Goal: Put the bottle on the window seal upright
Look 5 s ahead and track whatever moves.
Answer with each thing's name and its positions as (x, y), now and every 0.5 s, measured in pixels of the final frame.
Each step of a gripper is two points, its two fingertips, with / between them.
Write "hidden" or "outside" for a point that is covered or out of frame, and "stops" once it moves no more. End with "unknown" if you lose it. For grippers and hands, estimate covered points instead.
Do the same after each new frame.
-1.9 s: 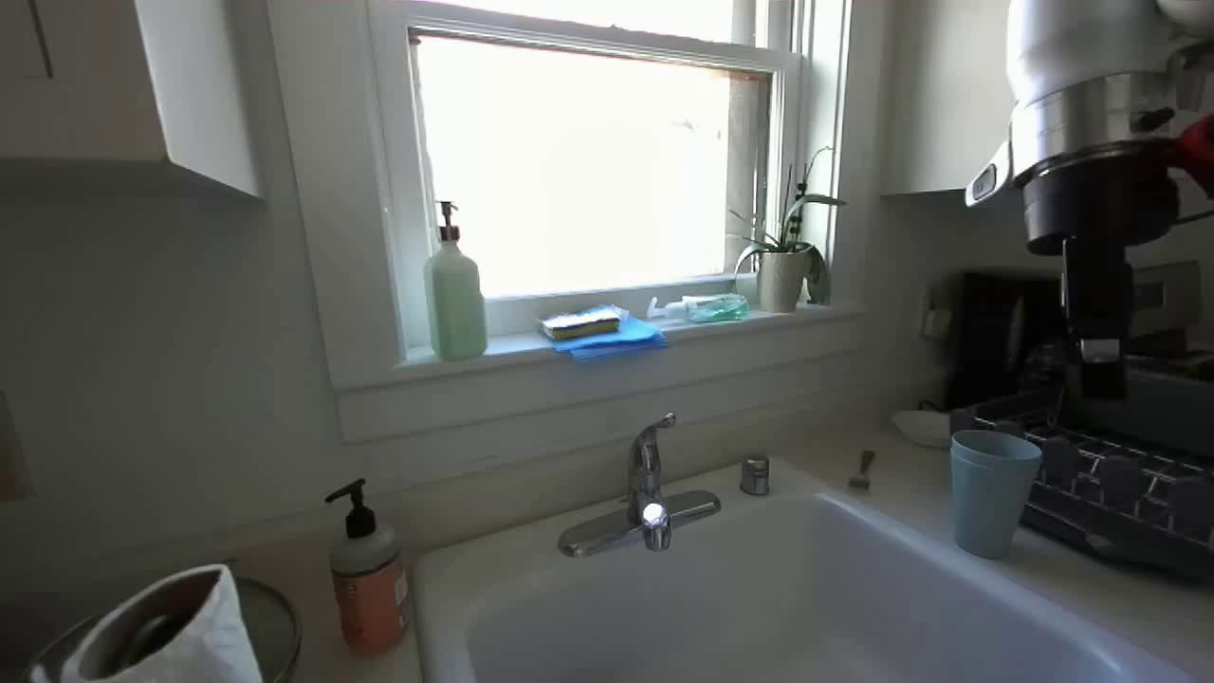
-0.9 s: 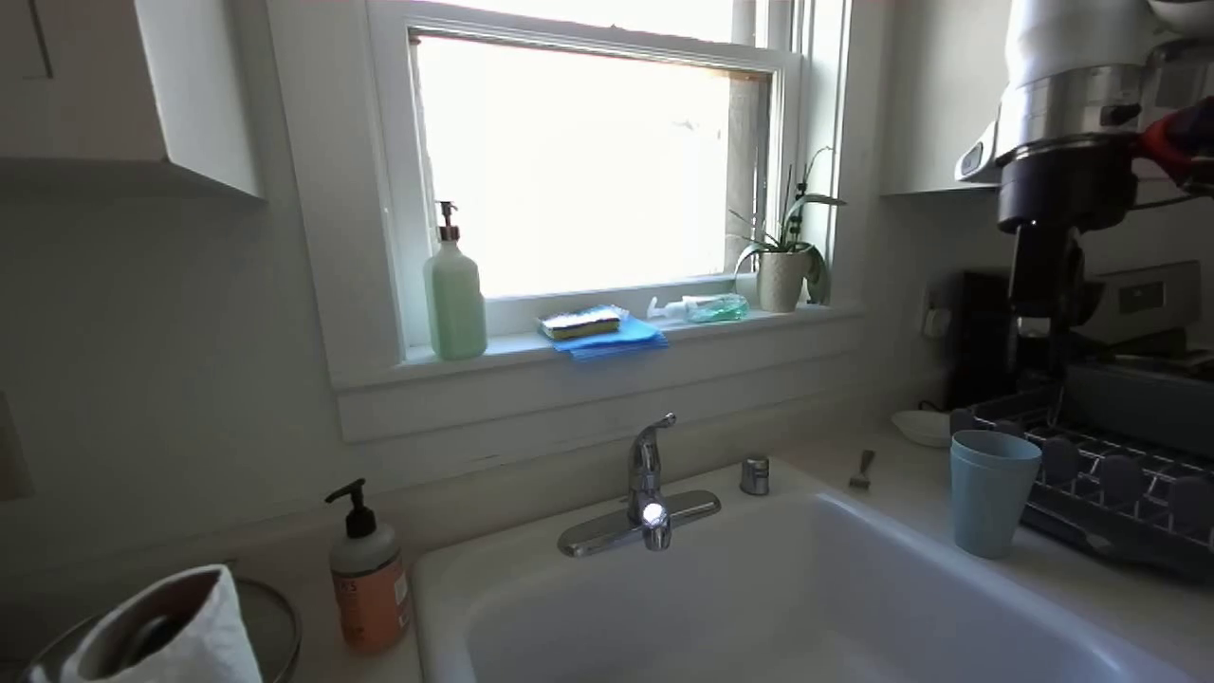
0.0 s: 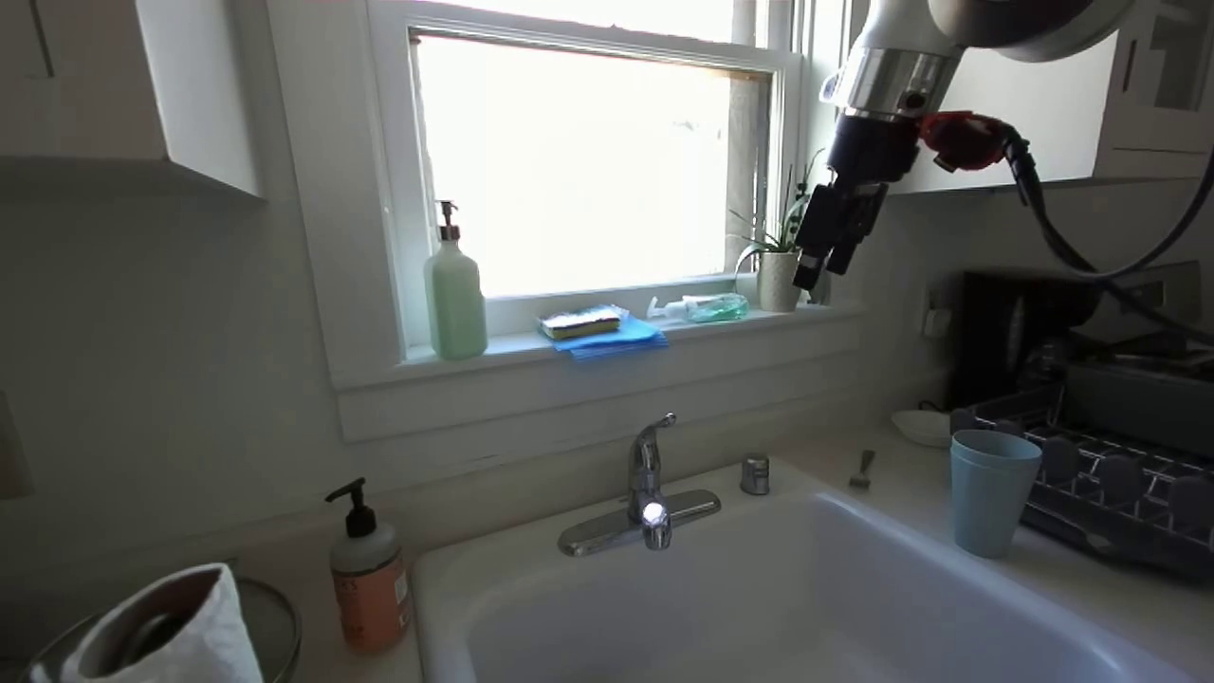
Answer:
gripper: (835, 273)/(804, 287) (835, 284)/(797, 297) (803, 305)/(745, 309) (766, 288)/(706, 282) (748, 289)/(690, 283) (741, 295)/(685, 290) (704, 295)/(651, 288) (675, 301)/(632, 295) (656, 305)/(641, 303) (653, 303)/(641, 302) (668, 304)/(629, 299)

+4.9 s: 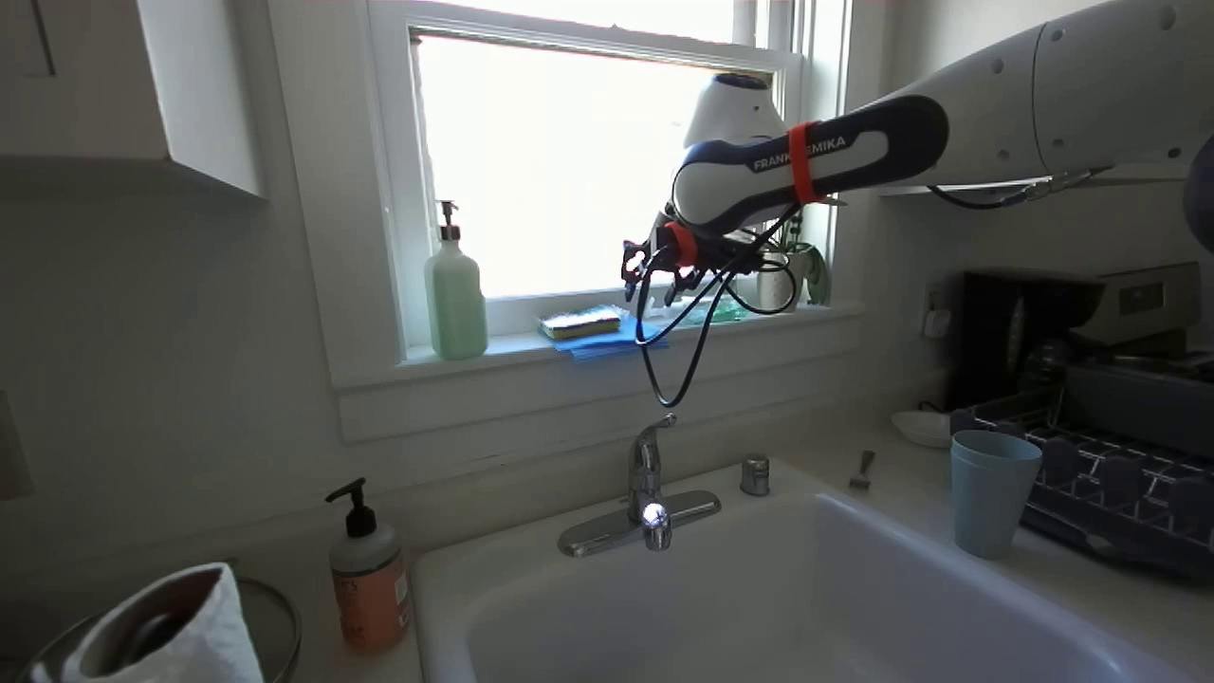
small clear pump bottle with green liquid: (704, 307) (704, 307) (704, 307) (708, 301) (709, 283) (697, 280) (685, 277) (681, 282) (685, 278) (694, 274) (699, 279)
gripper: (666, 303)/(631, 299) (662, 307)/(630, 304) (650, 310)/(644, 310) (654, 297)/(652, 296) (657, 264)/(654, 263) (649, 236)/(647, 235) (643, 232)/(640, 230) (643, 222)/(641, 219) (657, 212)/(656, 209) (675, 215)/(673, 212) (680, 224)/(679, 221)

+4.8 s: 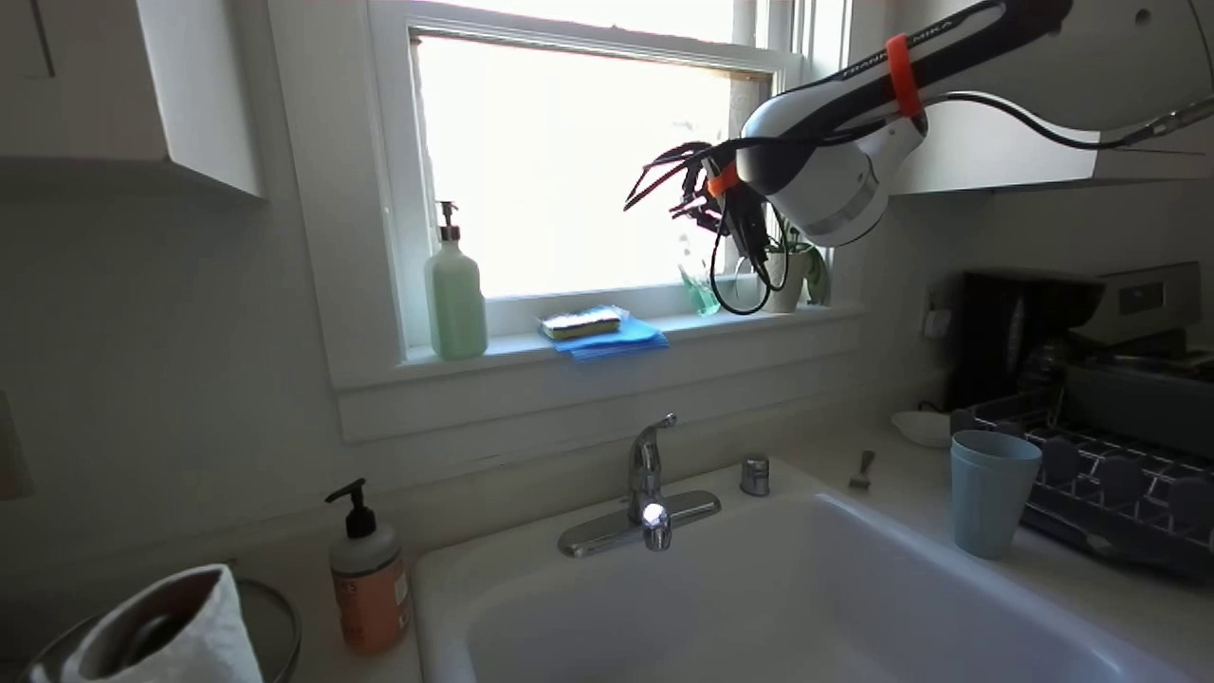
gripper: (674, 216)/(673, 213) (689, 224)/(688, 221) (702, 218)/(701, 215) (709, 209)/(709, 206) (700, 214)/(700, 209) (699, 220)/(699, 187) (704, 217)/(705, 162) (696, 226)/(692, 173) (694, 246)/(685, 194) stops

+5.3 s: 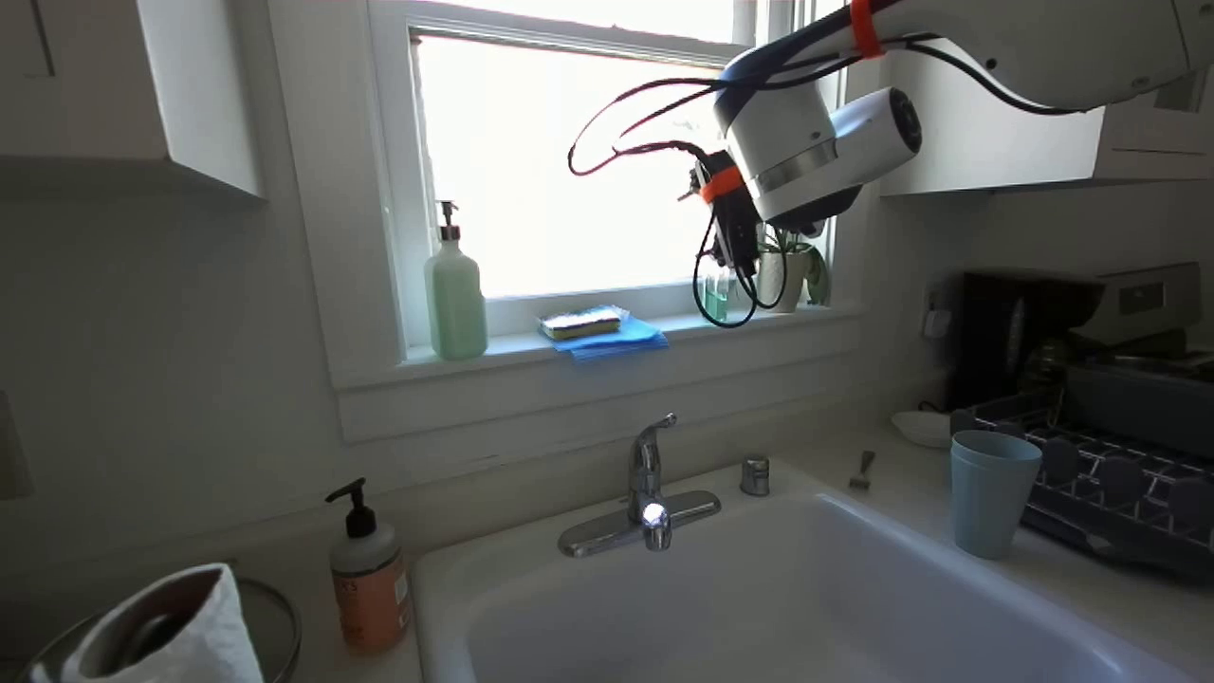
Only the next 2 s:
gripper: (699, 255)/(682, 204) (727, 260)/(699, 213) (736, 228)/(697, 187) (749, 199)/(704, 167) (781, 191)/(731, 170)

